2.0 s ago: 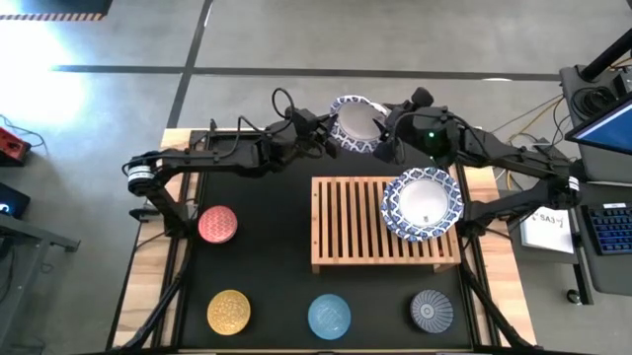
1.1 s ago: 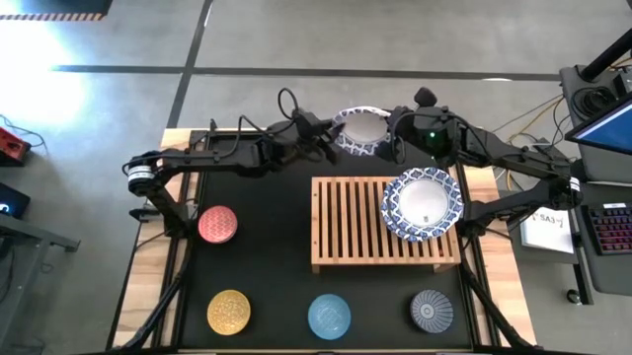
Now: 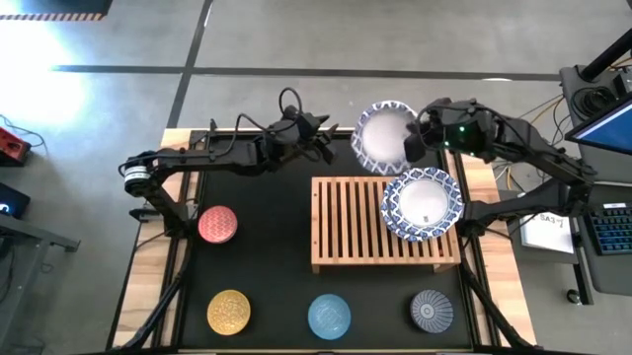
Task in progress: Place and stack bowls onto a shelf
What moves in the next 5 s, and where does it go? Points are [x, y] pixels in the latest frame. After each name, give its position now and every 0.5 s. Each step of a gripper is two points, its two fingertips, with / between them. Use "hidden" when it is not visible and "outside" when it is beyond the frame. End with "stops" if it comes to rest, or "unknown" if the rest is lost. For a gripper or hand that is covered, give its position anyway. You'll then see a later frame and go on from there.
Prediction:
blue and white patterned bowl: [387, 138] [408, 174] [412, 183] [416, 194] [420, 203] [422, 205] stops
right gripper: [407, 126]/[410, 123] [417, 159]/[420, 156] [420, 165]/[423, 163] [421, 173]/[424, 170] [420, 181]/[423, 178] [420, 185]/[423, 181] [423, 180]/[421, 173] [425, 175]/[418, 166] [420, 175]/[414, 169] [414, 177]/[410, 174] [410, 177]/[407, 176]

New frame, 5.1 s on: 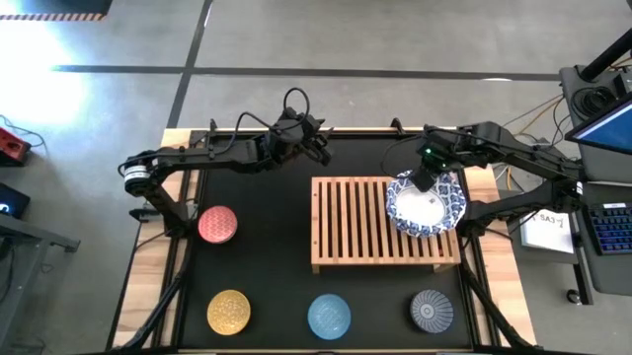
left gripper: [325, 119]/[334, 127] [325, 120]/[333, 128] [319, 137]/[324, 142] [320, 175]/[325, 176] [317, 187]/[322, 188] [318, 188]/[323, 189] [318, 188]/[323, 189] [318, 189]/[323, 190] [317, 190]/[322, 191] [317, 190]/[322, 191] [317, 197]/[322, 198]
right gripper: [409, 177]/[406, 176] [409, 173]/[403, 171] [406, 170]/[398, 163] [396, 174]/[388, 167] [387, 205]/[385, 194] [406, 264]/[397, 256] [430, 311]/[425, 301] [434, 311]/[430, 294] [434, 313]/[425, 295] [429, 315]/[417, 312] [425, 315]/[411, 319]

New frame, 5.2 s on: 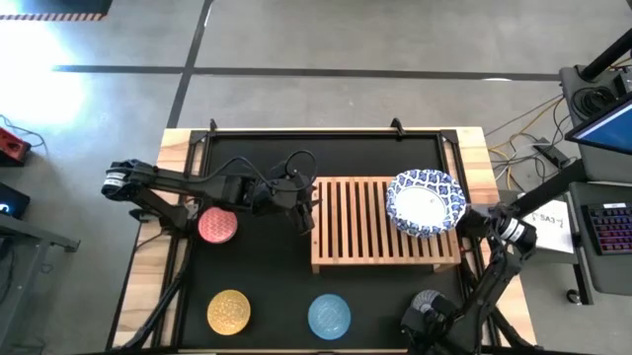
gray striped bowl: [432, 311] [432, 311] [424, 317] [408, 327] [378, 325] [361, 308] [356, 292] [354, 275] [353, 252] [351, 238] [350, 230]
left gripper: [317, 199]/[322, 201] [317, 203]/[322, 204] [318, 206]/[323, 207] [320, 214]/[325, 214] [274, 285]/[265, 280] [260, 299]/[240, 289] [273, 289]/[242, 283] [287, 282]/[251, 274] [314, 271]/[309, 254] [334, 254]/[342, 241] [336, 247]/[343, 236]
right gripper: [424, 316]/[409, 322] [422, 317]/[414, 323] [417, 322]/[413, 327] [407, 329]/[403, 334] [385, 337]/[382, 342] [370, 322]/[369, 327] [364, 301]/[364, 307] [361, 280]/[363, 285] [362, 257]/[365, 262] [361, 243]/[365, 248] [359, 235]/[363, 239]

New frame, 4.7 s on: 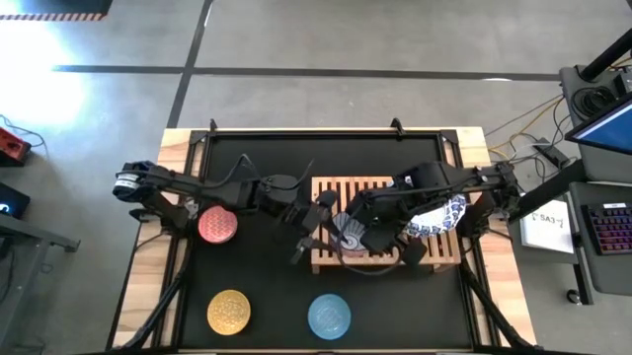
gray striped bowl: [351, 234] [350, 228] [349, 222] [349, 217] [349, 211] [349, 208] [348, 212] [348, 216] stops
left gripper: [336, 248]/[343, 237] [336, 245]/[344, 235] [336, 241]/[344, 233] [335, 235]/[342, 229] [335, 230]/[340, 224] [335, 226]/[339, 222] [336, 231]/[341, 226] [338, 236]/[343, 231] [334, 240]/[339, 235] [313, 243]/[314, 238] [292, 245]/[288, 242]
right gripper: [360, 240]/[364, 244] [358, 232]/[362, 236] [356, 224]/[361, 228] [357, 217]/[365, 221] [358, 210]/[368, 214] [360, 204]/[372, 208] [362, 202]/[374, 206] [364, 201]/[376, 204] [368, 198]/[380, 202] [380, 194]/[390, 200] [393, 190]/[401, 199]

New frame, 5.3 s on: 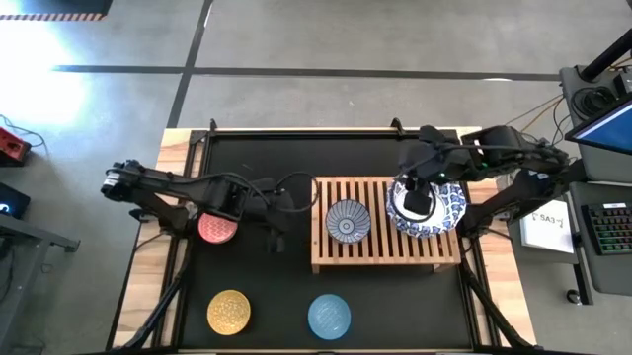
light blue bowl: [329, 317] [329, 317] [329, 317] [329, 317] [329, 317] [328, 317] [325, 317] [324, 315] [331, 305] [337, 291] [340, 259]
left gripper: [279, 247]/[273, 244] [293, 264]/[283, 268] [307, 282]/[294, 291] [318, 298]/[302, 312] [316, 307]/[301, 319] [316, 318]/[302, 325] [313, 321]/[304, 325] [312, 322]/[307, 324] [318, 315]/[313, 316] [324, 302]/[319, 303] [330, 269]/[325, 271]
right gripper: [400, 187]/[407, 198] [396, 202]/[400, 204] [391, 217]/[393, 209] [388, 229]/[388, 214] [389, 229]/[389, 214] [393, 229]/[393, 214] [395, 229]/[395, 214] stops

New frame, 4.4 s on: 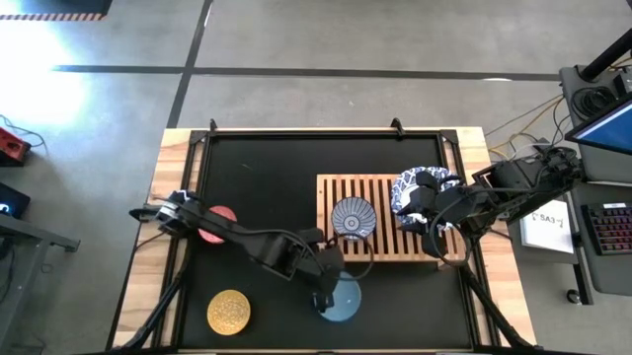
light blue bowl: [337, 297] [340, 265] [344, 241] [349, 229] [353, 218] stops
left gripper: [323, 309]/[318, 310] [329, 276]/[324, 278] [334, 251]/[328, 253] [335, 238]/[329, 240] [337, 227]/[330, 230] [335, 227]/[325, 231] [326, 236]/[315, 240] [309, 258]/[295, 263] [280, 254]/[266, 262] [246, 239]/[232, 247] [236, 232]/[223, 242]

